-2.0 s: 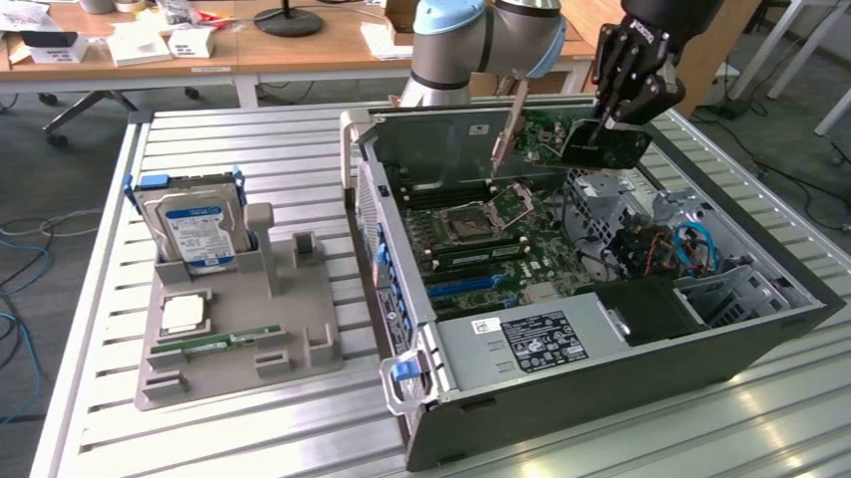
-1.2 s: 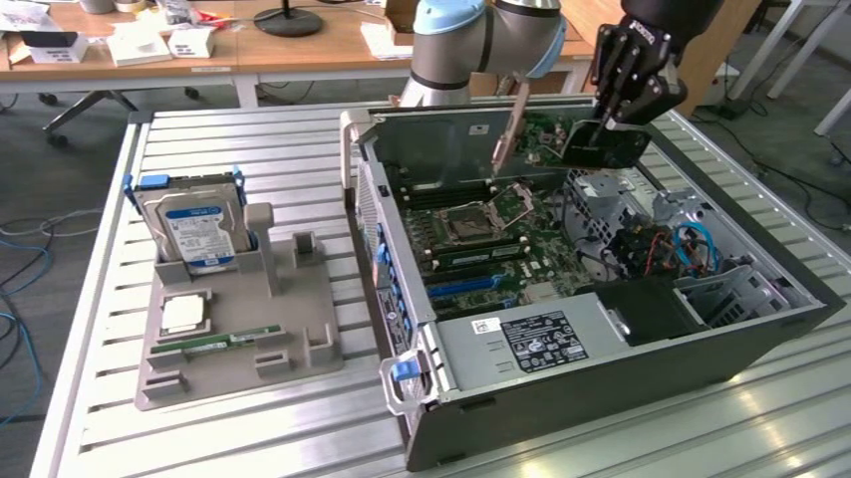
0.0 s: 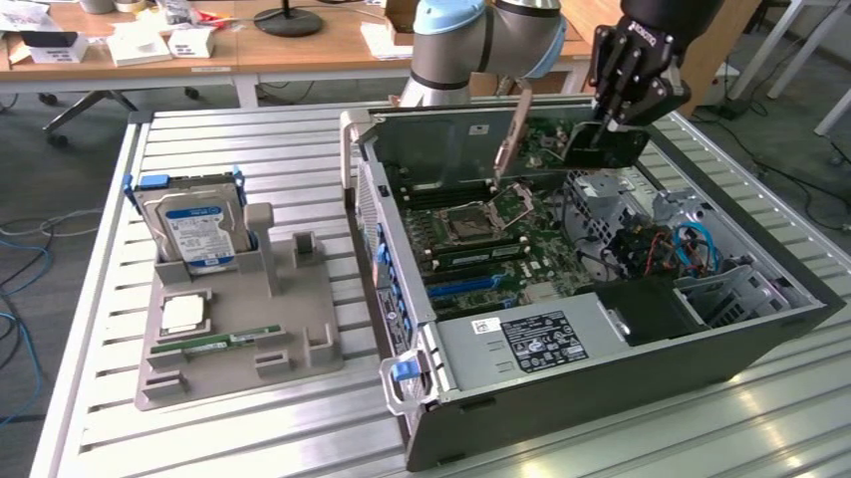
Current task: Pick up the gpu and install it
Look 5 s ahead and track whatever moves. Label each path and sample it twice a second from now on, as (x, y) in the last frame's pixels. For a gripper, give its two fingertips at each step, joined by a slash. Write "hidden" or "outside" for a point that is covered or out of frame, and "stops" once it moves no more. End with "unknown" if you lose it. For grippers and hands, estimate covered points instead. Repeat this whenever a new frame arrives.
green graphics card: (576, 142) (576, 143) (576, 144) (576, 144) (577, 144) (577, 145) (576, 145) (569, 145) (562, 145) (555, 146) (549, 147)
gripper: (592, 138)/(599, 147) (593, 138)/(600, 147) (593, 138)/(600, 147) (593, 138)/(600, 147) (593, 138)/(600, 147) (593, 138)/(600, 148) (593, 138)/(600, 148) (586, 139)/(593, 149) (577, 140)/(584, 150) (570, 140)/(577, 150) (565, 141)/(571, 150)

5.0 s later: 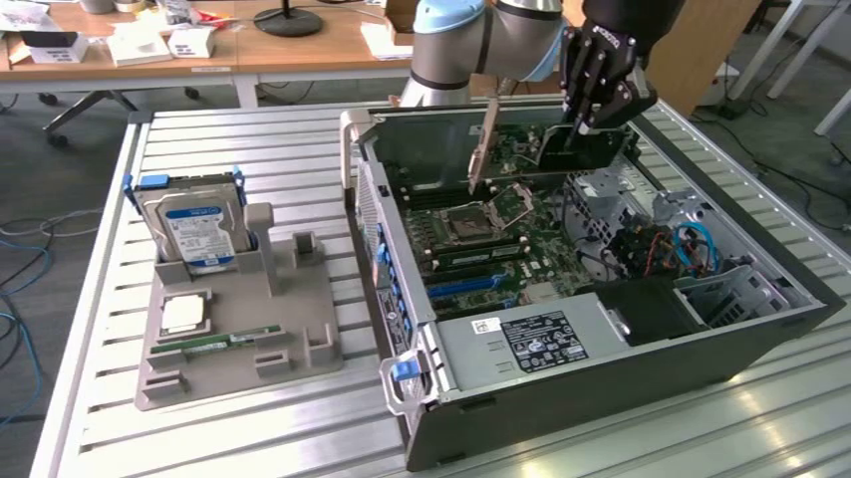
green graphics card: (549, 147) (547, 148) (546, 149) (545, 150) (544, 152) (543, 154) (542, 157) stops
gripper: (565, 141)/(571, 150) (563, 141)/(570, 150) (563, 141)/(570, 150) (562, 141)/(569, 151) (561, 146)/(567, 155) (559, 149)/(565, 159) (558, 151)/(564, 161) stops

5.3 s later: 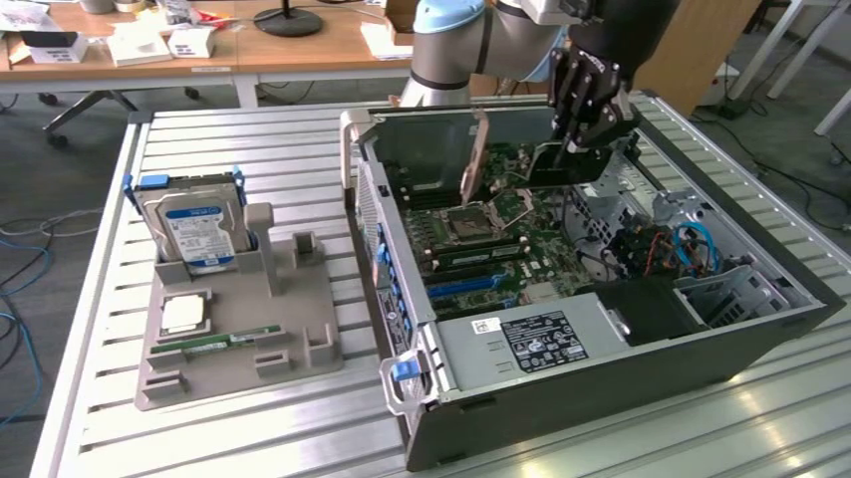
green graphics card: (539, 165) (537, 168) (535, 171) (534, 174) (533, 176) (533, 177) (533, 177) (533, 181) stops
gripper: (555, 158)/(561, 167) (553, 162)/(559, 171) (552, 164)/(558, 174) (551, 167)/(557, 176) (550, 169)/(556, 178) (550, 169)/(556, 179) (549, 169)/(555, 179) (551, 174)/(558, 184) stops

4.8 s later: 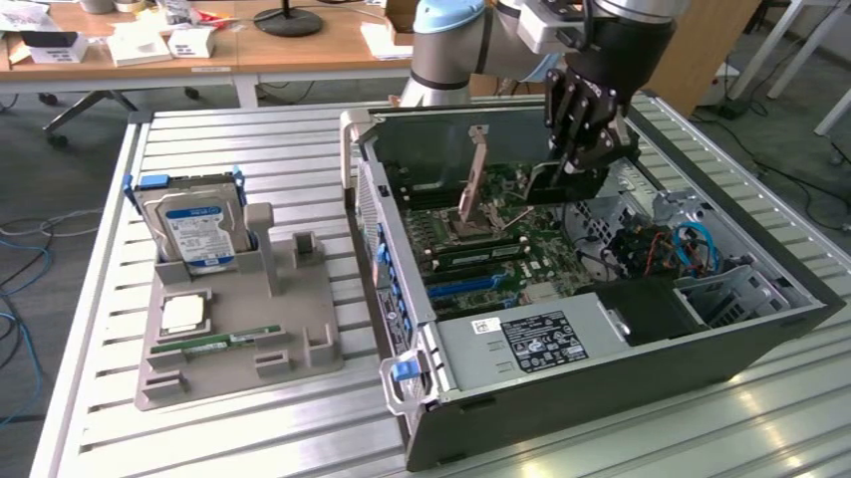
green graphics card: (533, 183) (533, 184) (533, 185) (532, 185) (531, 187) (530, 188) (527, 193) (525, 197) (522, 201) stops
gripper: (552, 177)/(559, 187) (552, 177)/(559, 188) (552, 178)/(558, 188) (551, 178)/(558, 188) (550, 180)/(556, 190) (549, 181)/(555, 191) (547, 186)/(553, 196) (544, 190)/(551, 201) stops

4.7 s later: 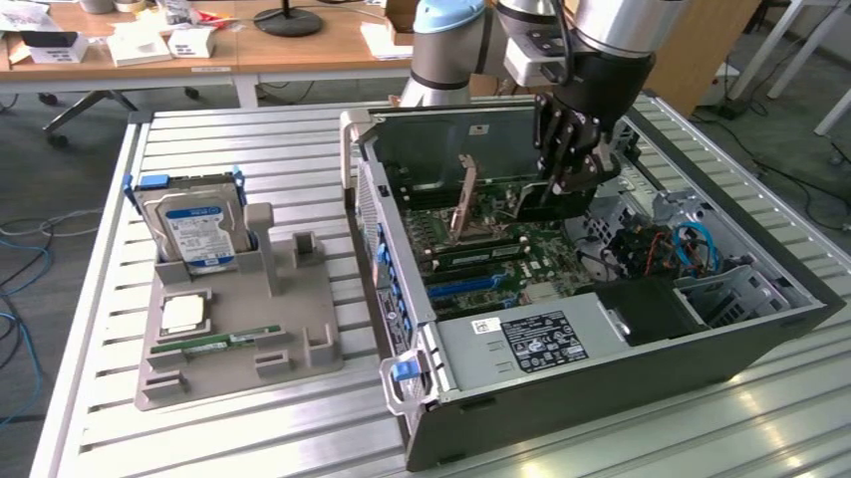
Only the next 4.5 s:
green graphics card: (521, 203) (520, 202) (518, 202) (517, 206) (514, 211) (510, 215) (508, 216) (505, 218) stops
gripper: (542, 196)/(548, 206) (539, 193)/(545, 204) (537, 194)/(543, 204) (535, 199)/(541, 209) (531, 207)/(537, 217) (531, 208)/(536, 218) (528, 208)/(534, 218) (525, 208)/(531, 218) (523, 212)/(529, 222) (522, 215)/(527, 225)

